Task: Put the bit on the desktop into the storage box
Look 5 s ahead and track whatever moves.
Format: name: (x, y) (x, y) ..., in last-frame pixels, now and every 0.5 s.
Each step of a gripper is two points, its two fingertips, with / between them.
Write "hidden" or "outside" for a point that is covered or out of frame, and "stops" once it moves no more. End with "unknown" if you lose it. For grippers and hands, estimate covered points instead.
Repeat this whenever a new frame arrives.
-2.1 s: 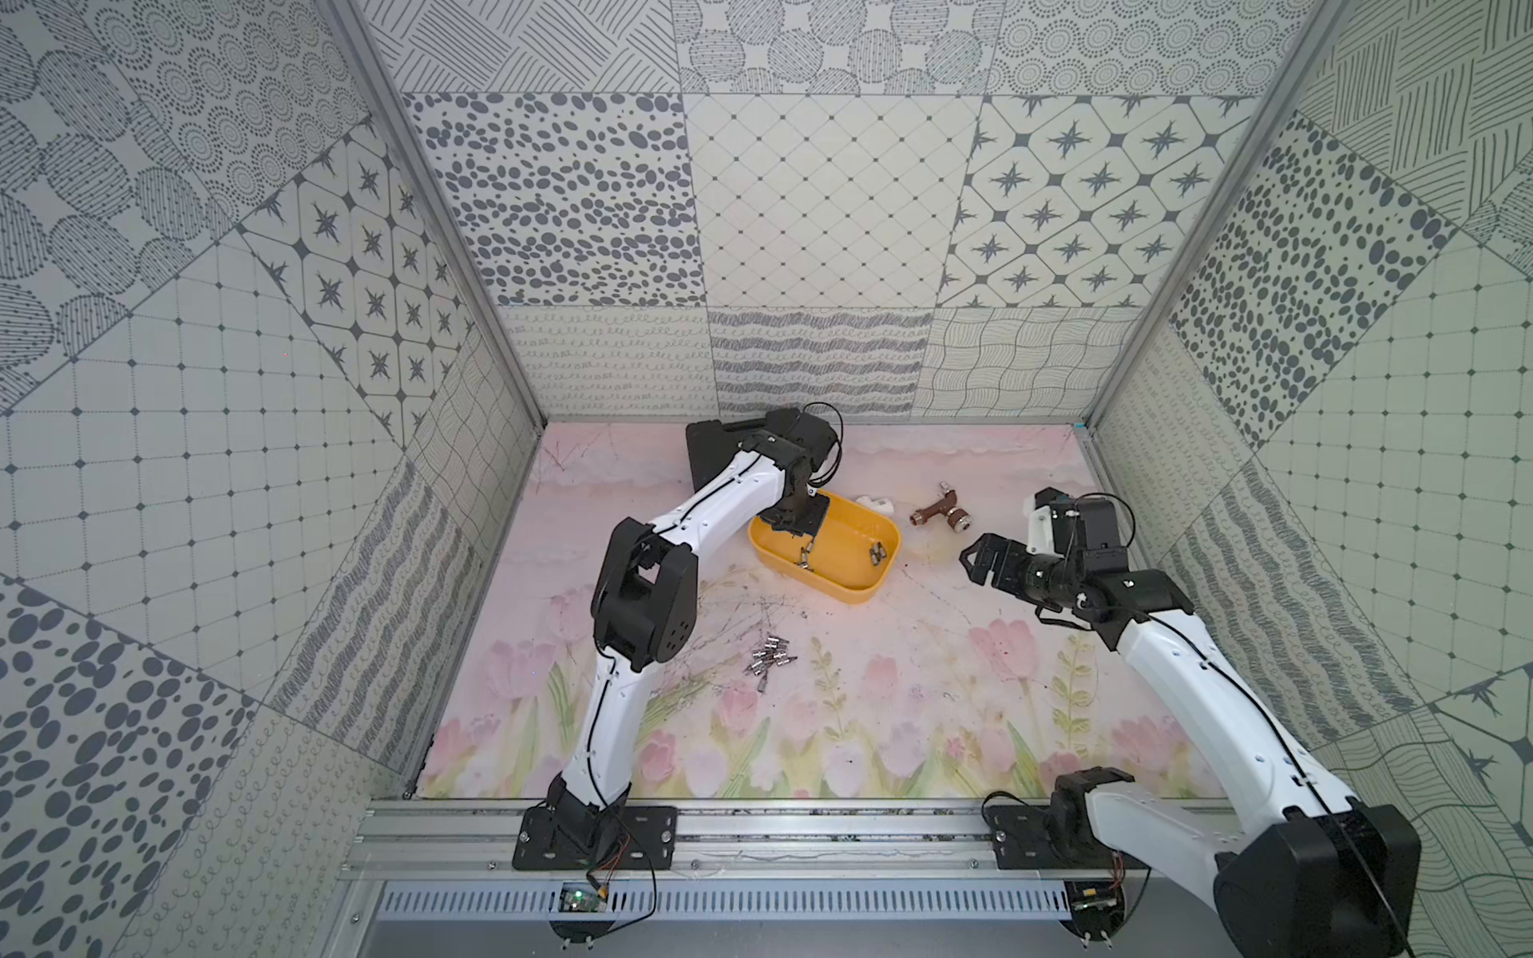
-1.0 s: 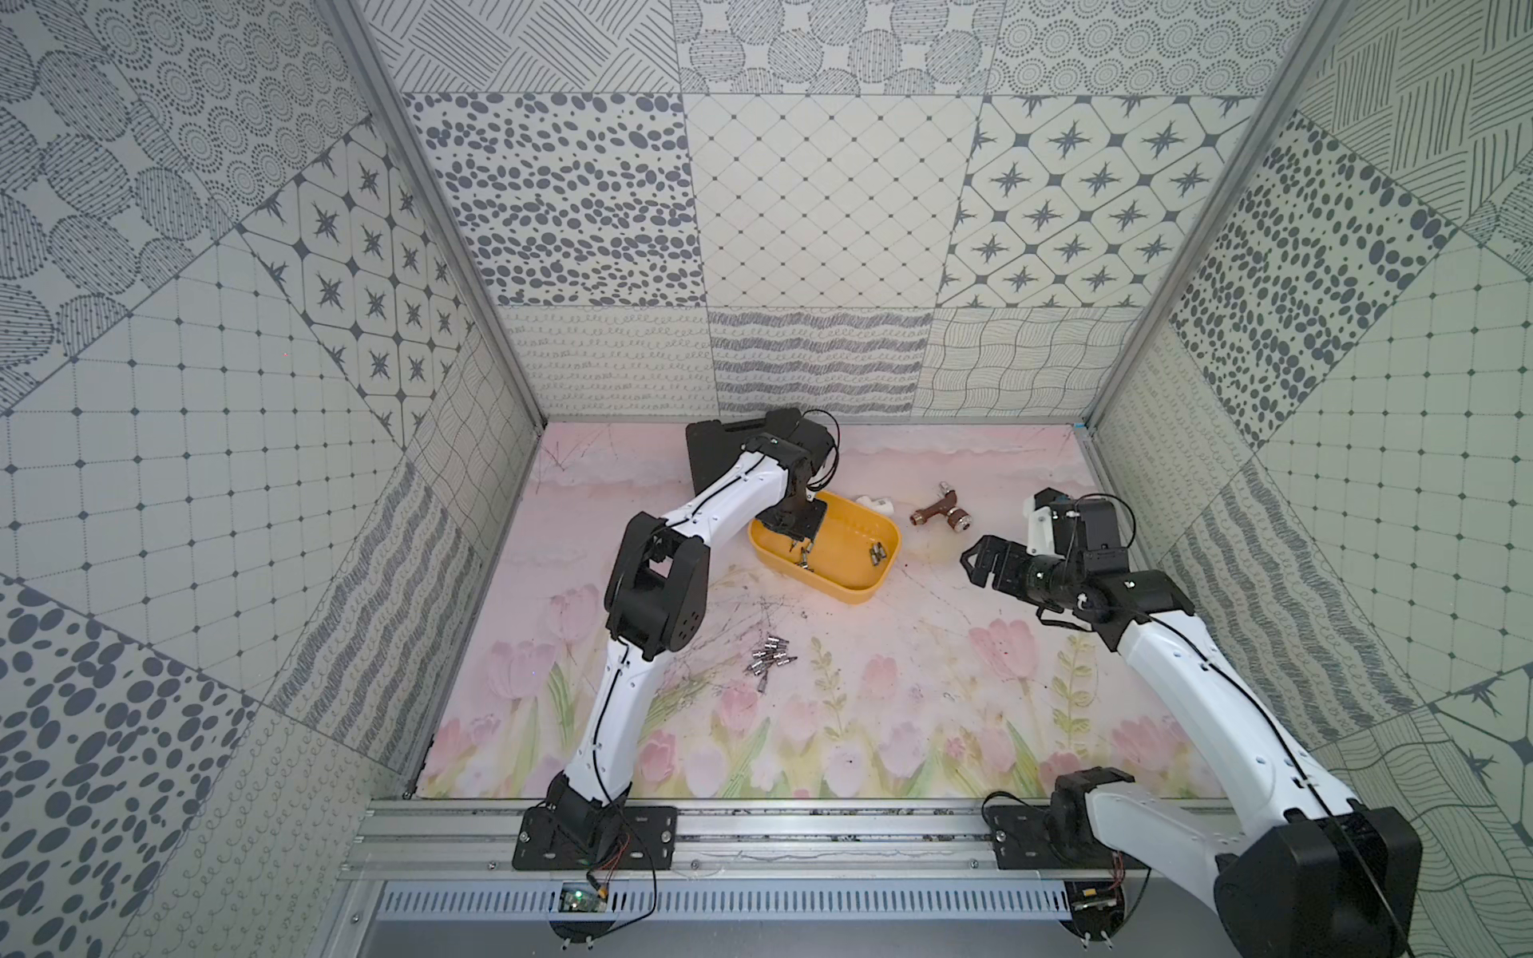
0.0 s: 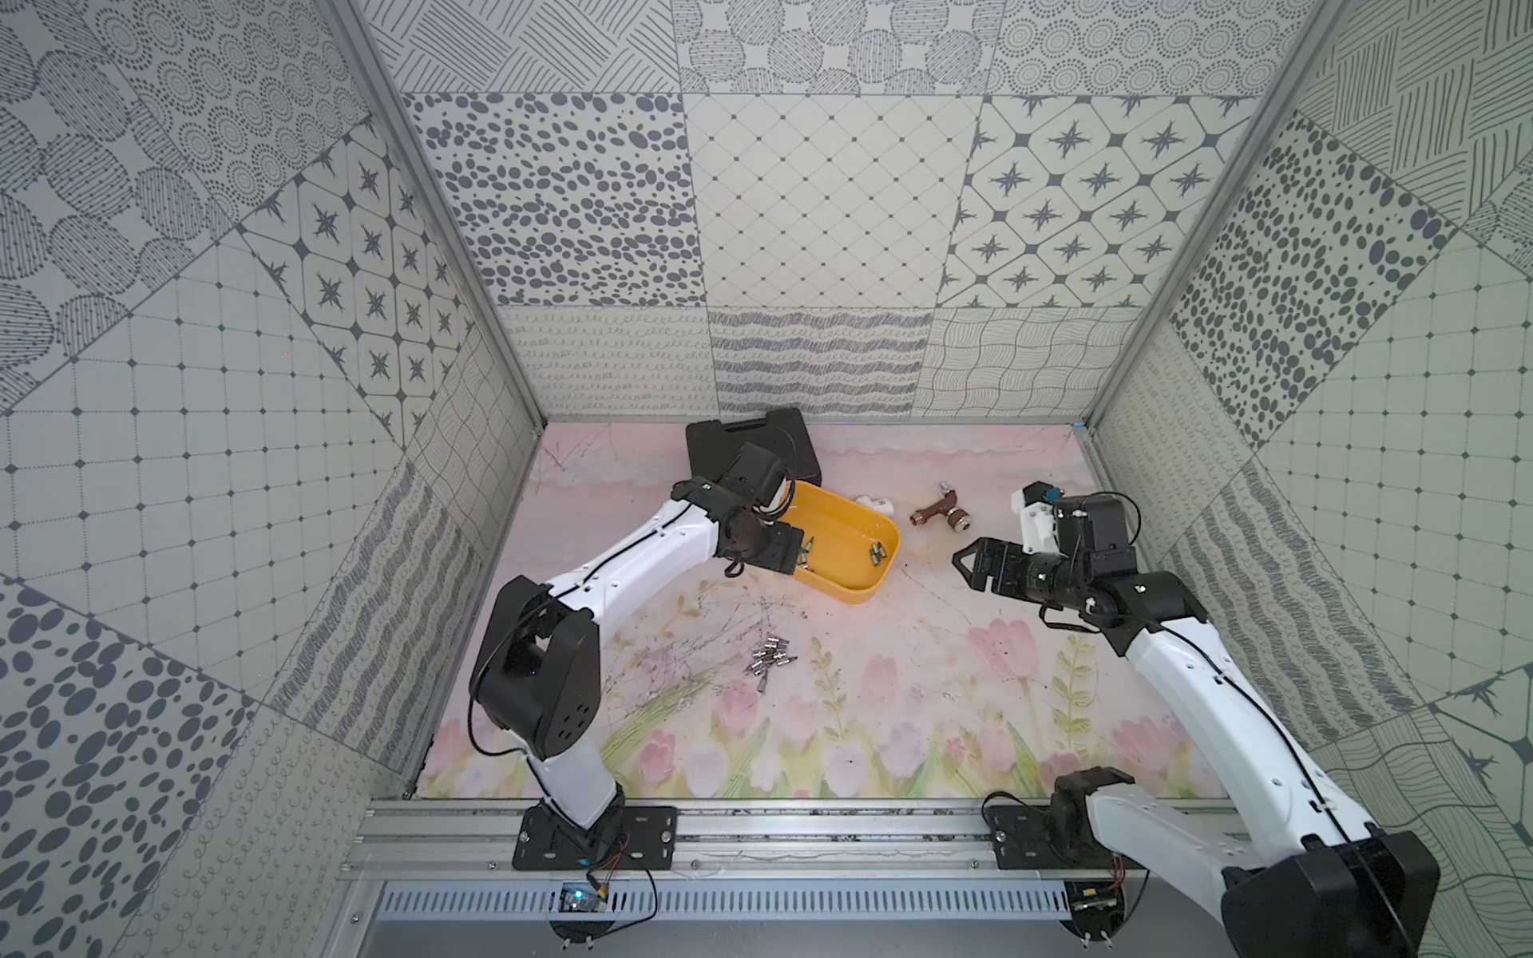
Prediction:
robot's left gripper: (744, 545)/(794, 557) (716, 592)/(773, 593) (679, 613)/(735, 597) (650, 622)/(700, 592) stops
robot's right gripper: (952, 559)/(998, 570) (906, 567)/(947, 561) (850, 614)/(884, 592) (813, 668)/(836, 628) (815, 699)/(827, 654) (819, 700)/(828, 658) (824, 705)/(854, 677) (840, 713)/(872, 703) (842, 715)/(864, 709) (847, 718)/(864, 714) (855, 720)/(863, 718)

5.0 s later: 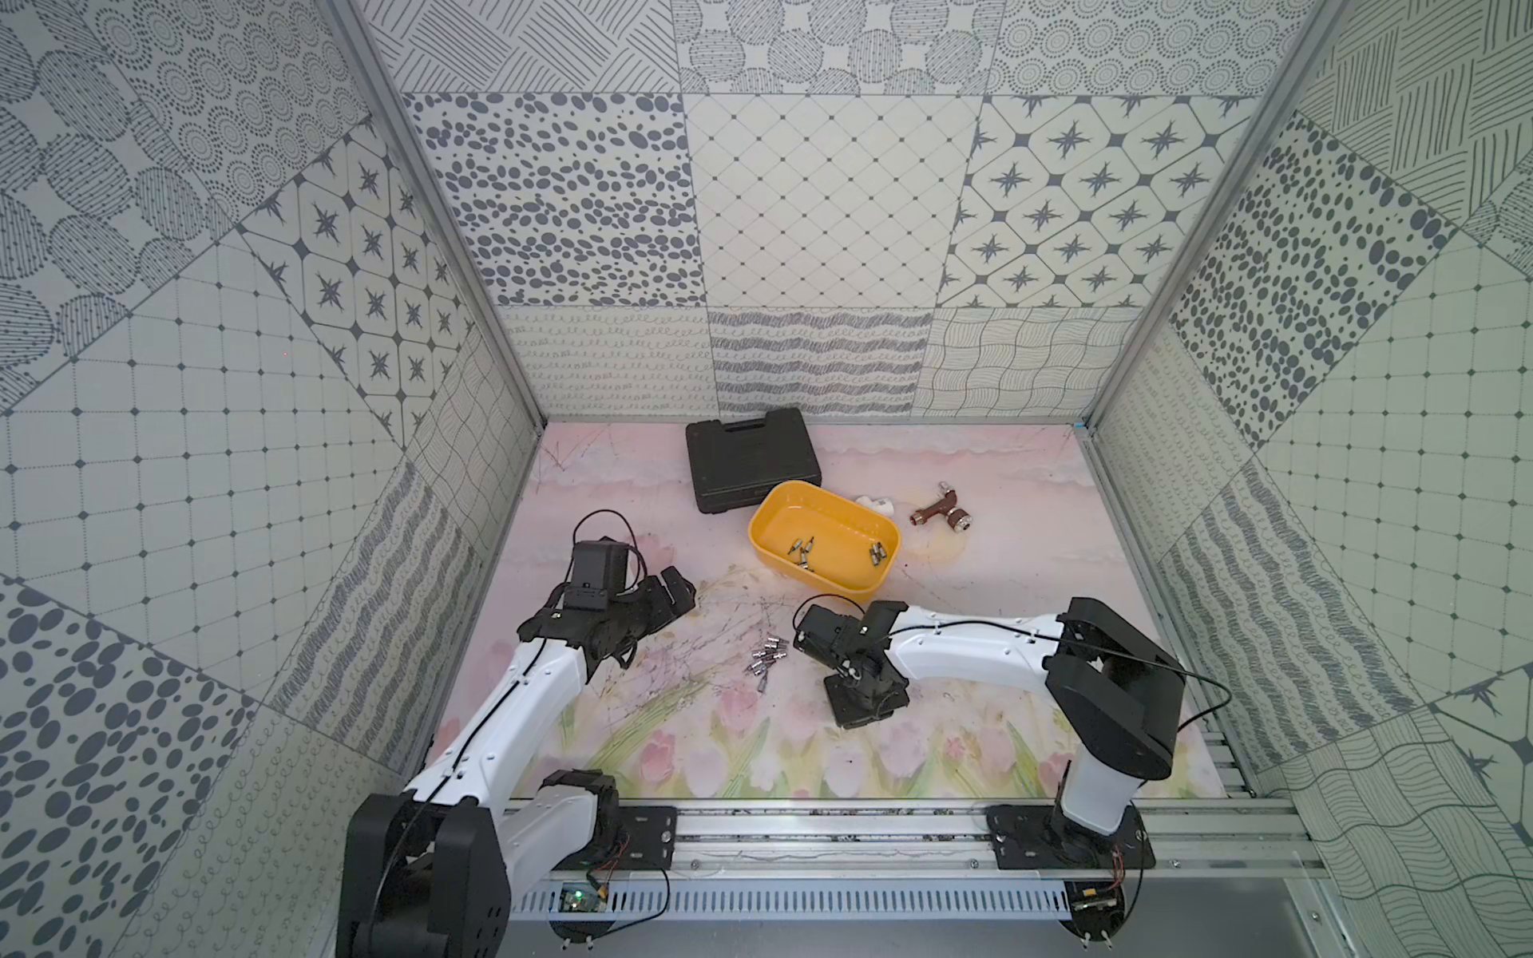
robot's left gripper: (644, 622)/(691, 590) (643, 621)/(691, 589) (644, 620)/(691, 588) (649, 624)/(696, 592) (655, 630)/(701, 598) (658, 630)/(704, 598) (660, 630)/(705, 598) (667, 623)/(712, 593) (703, 629)/(750, 616) (728, 661)/(776, 663) (742, 678)/(777, 685)
robot's right gripper: (855, 720)/(863, 718) (859, 712)/(866, 710) (855, 617)/(862, 616) (853, 541)/(860, 540) (849, 537)/(854, 536) (849, 546)/(854, 545) (848, 546)/(855, 545) (843, 545)/(861, 541) (873, 522)/(911, 513) (924, 527)/(988, 518) (952, 521)/(1019, 520)

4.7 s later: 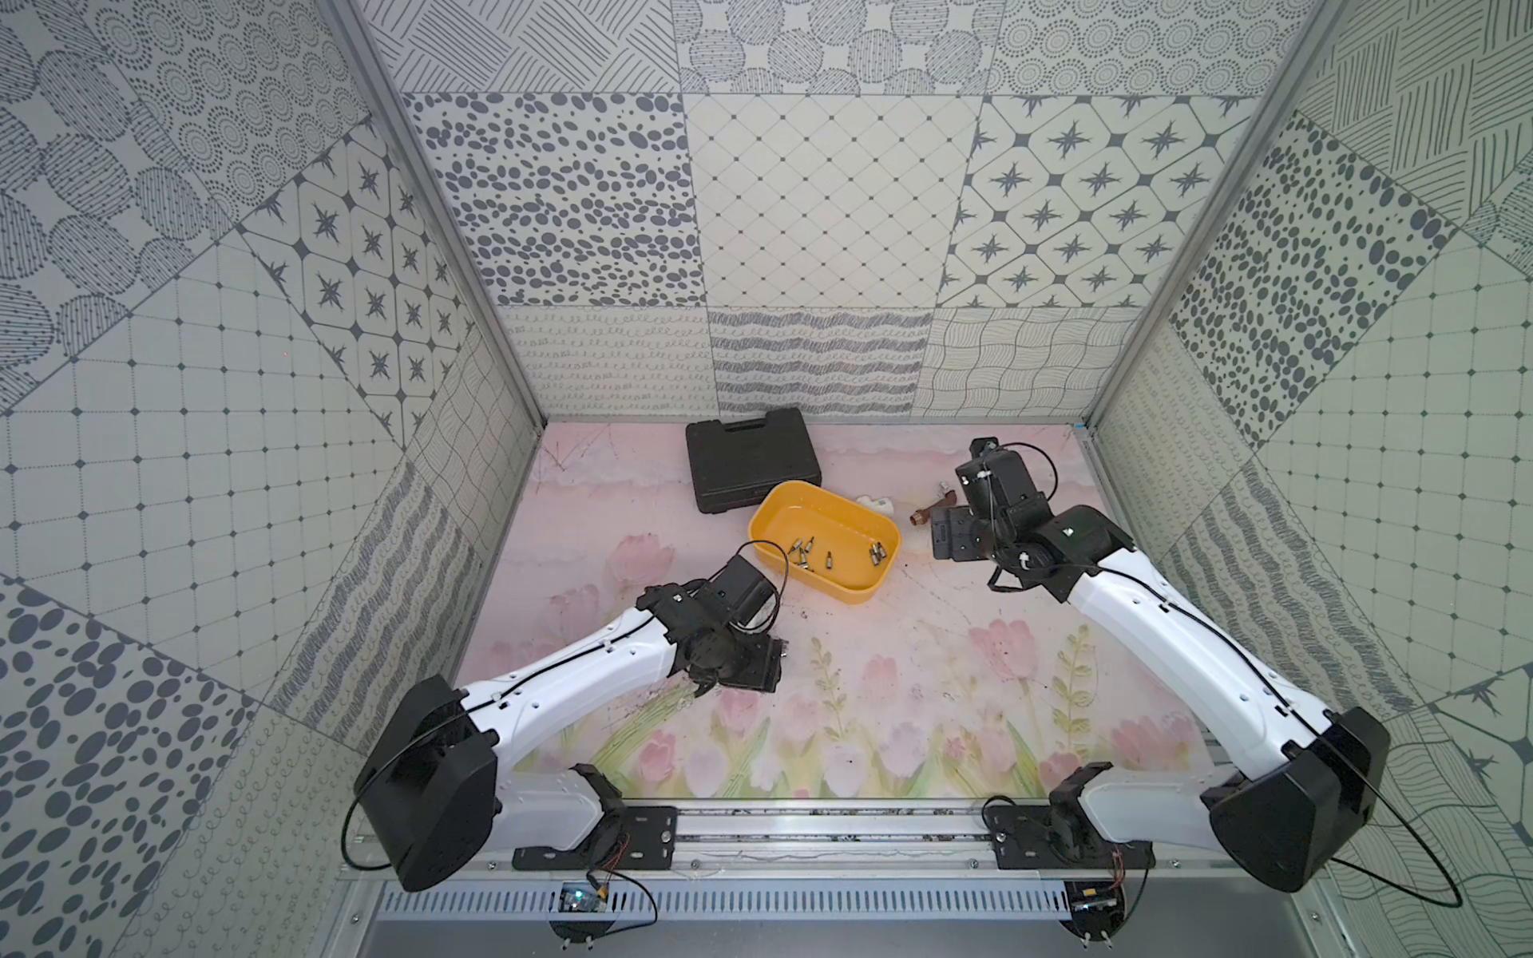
robot's left gripper: (733, 671)/(778, 676) (744, 678)/(775, 684) (753, 680)/(772, 686) (756, 688)/(770, 692) (760, 690)/(768, 692) (762, 686)/(770, 688) (778, 648)/(785, 650) (783, 579)/(789, 581) (796, 536)/(802, 538) (813, 535)/(819, 537) (816, 543)/(822, 545)
robot's right gripper: (941, 524)/(1007, 520) (953, 522)/(1019, 522) (955, 523)/(1021, 524) (956, 523)/(1023, 525) (958, 527)/(1025, 528) (961, 526)/(1027, 528) (962, 527)/(1029, 529) (967, 527)/(1034, 530) (972, 528)/(1040, 532) stops

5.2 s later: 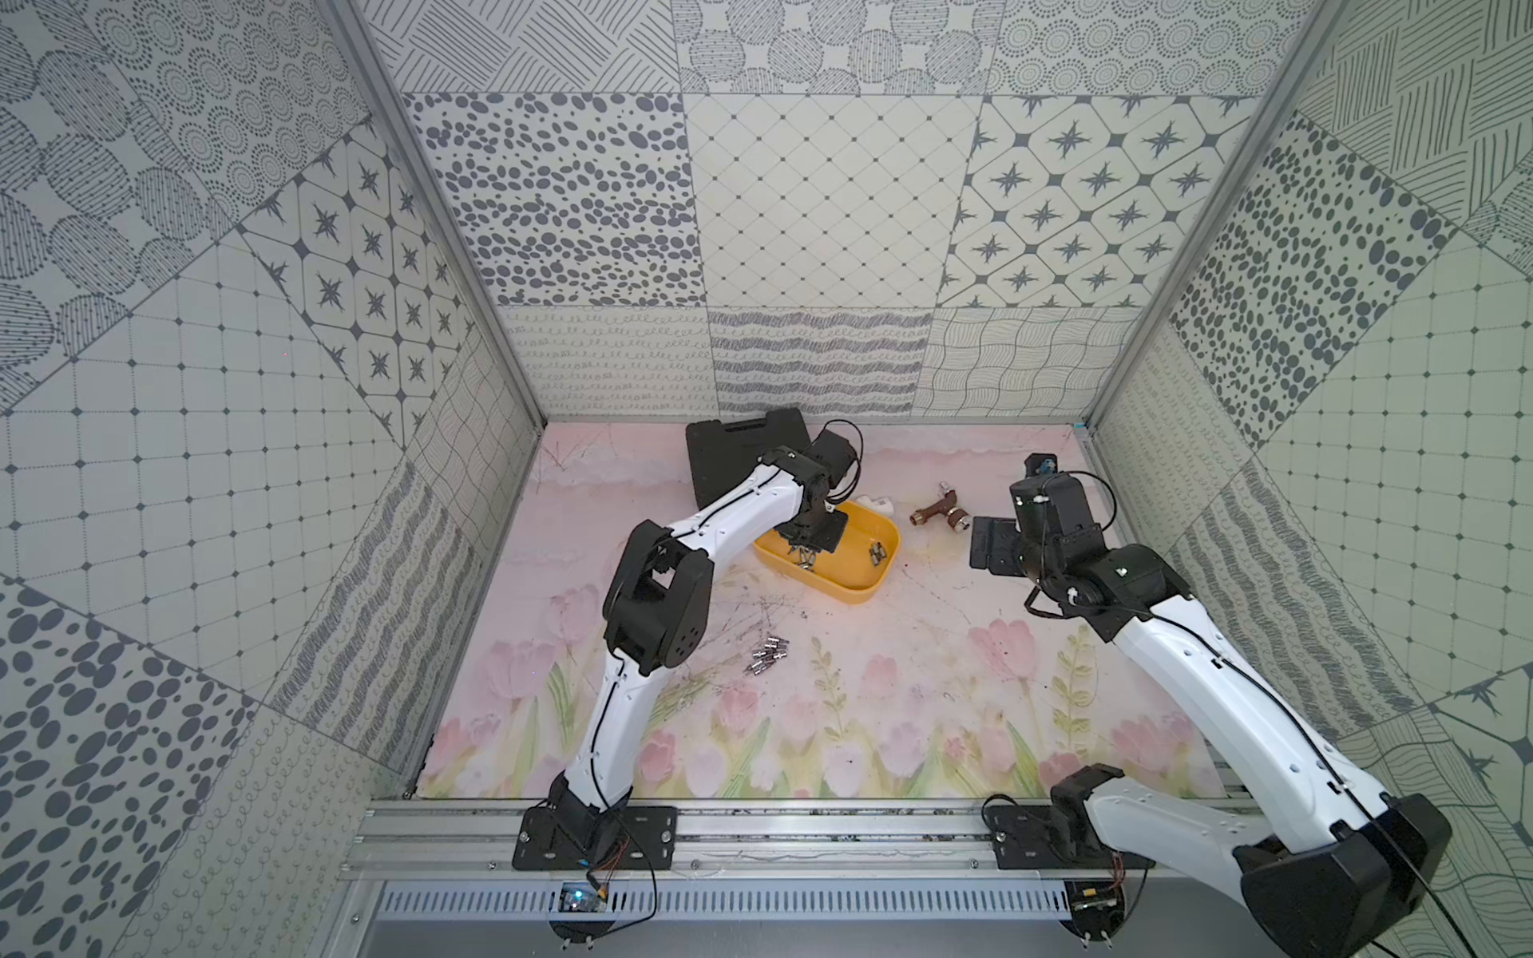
robot's left gripper: (817, 543)/(822, 545) (806, 538)/(828, 547) (774, 562)/(800, 573) (741, 612)/(768, 623) (749, 650)/(771, 660) (756, 664)/(775, 673) (760, 667)/(777, 676) (762, 669)/(776, 677) stops

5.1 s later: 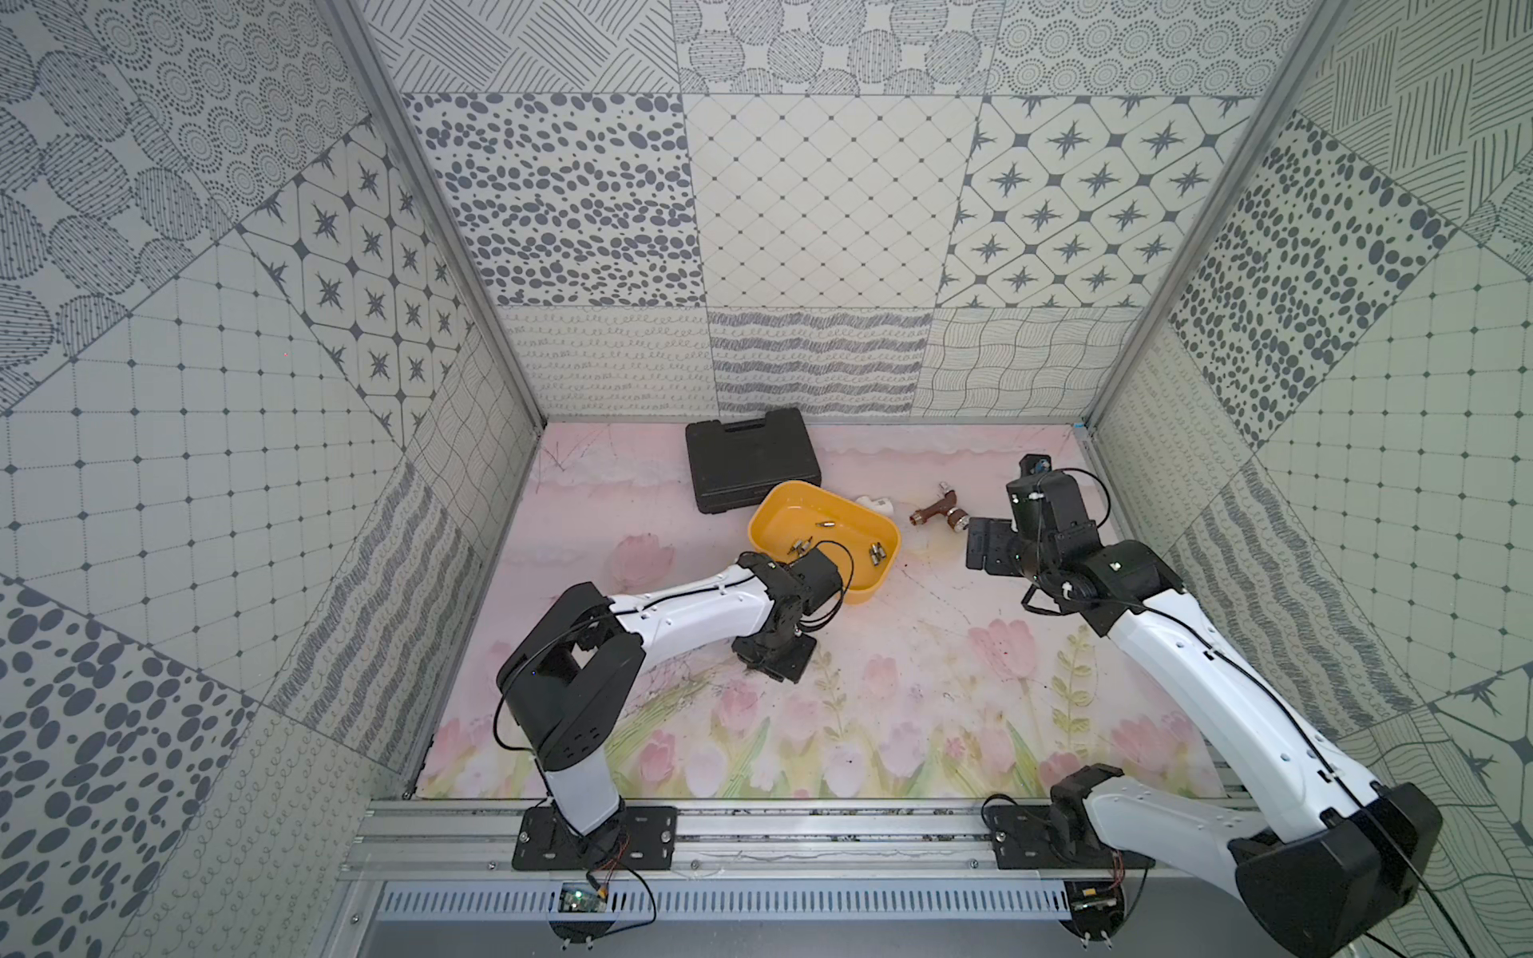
robot's left gripper: (775, 670)/(782, 673) (806, 610)/(813, 614) (821, 548)/(828, 551) (827, 536)/(834, 540) (830, 545)/(836, 548) (821, 548)/(838, 557) (808, 527)/(850, 550) (791, 518)/(841, 545) (765, 542)/(815, 568) (737, 612)/(777, 631) (737, 651)/(768, 663)

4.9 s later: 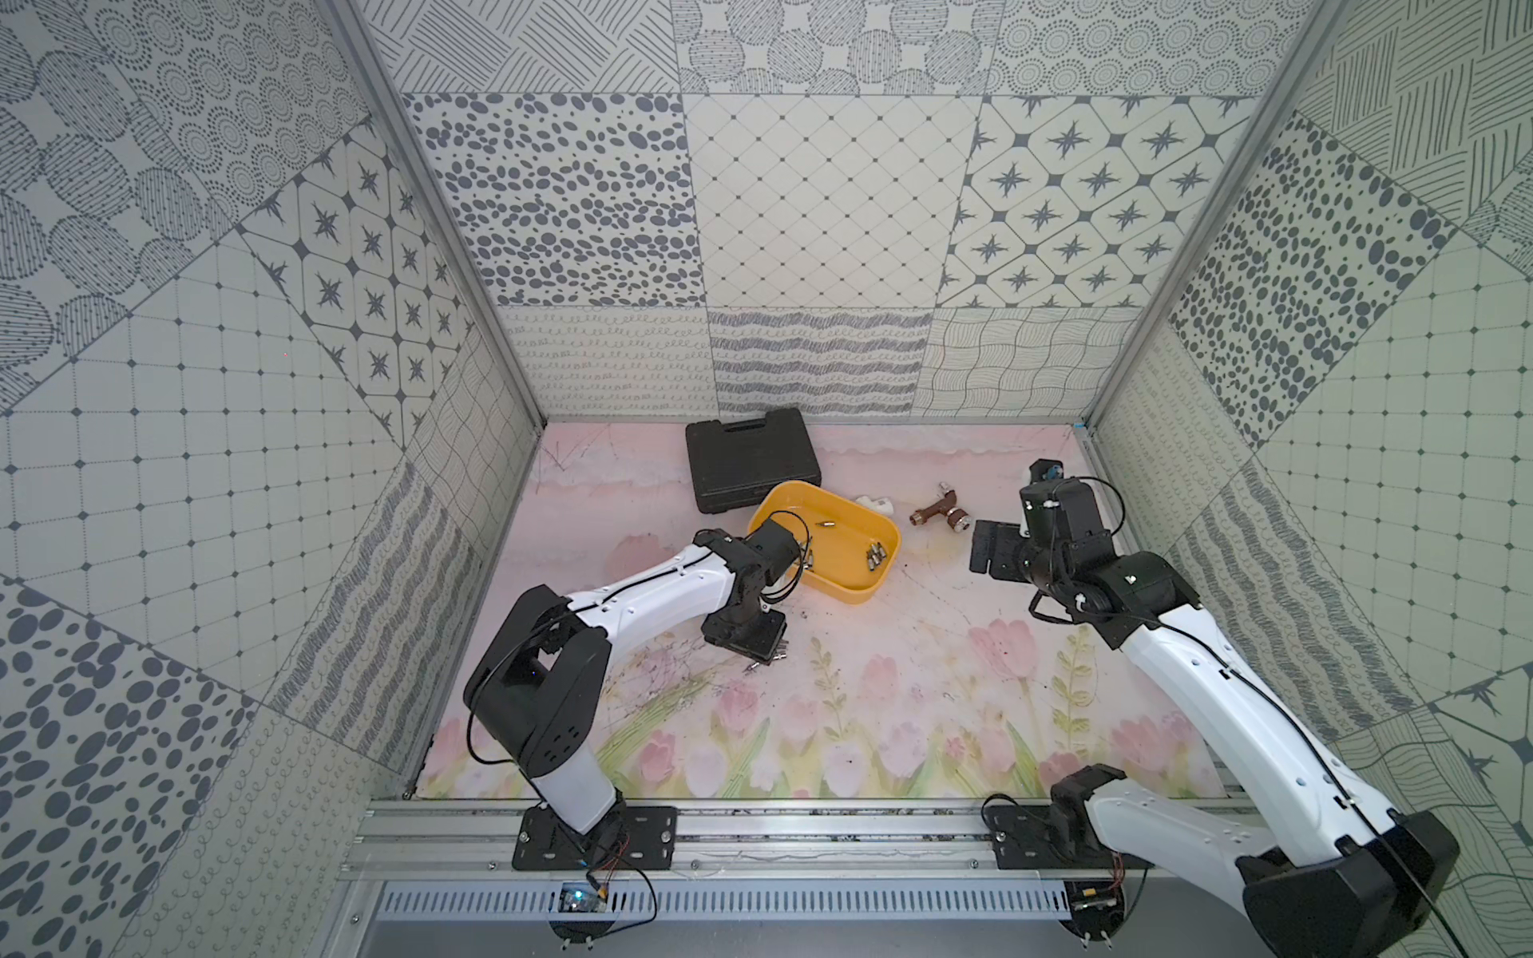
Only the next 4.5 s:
robot's left gripper: (736, 646)/(769, 659) (744, 661)/(769, 671) (749, 666)/(768, 674) (753, 668)/(764, 673) (755, 670)/(763, 673) (758, 660)/(764, 662) (774, 613)/(780, 616) (807, 556)/(813, 559) (822, 532)/(828, 535) (826, 544)/(831, 547)

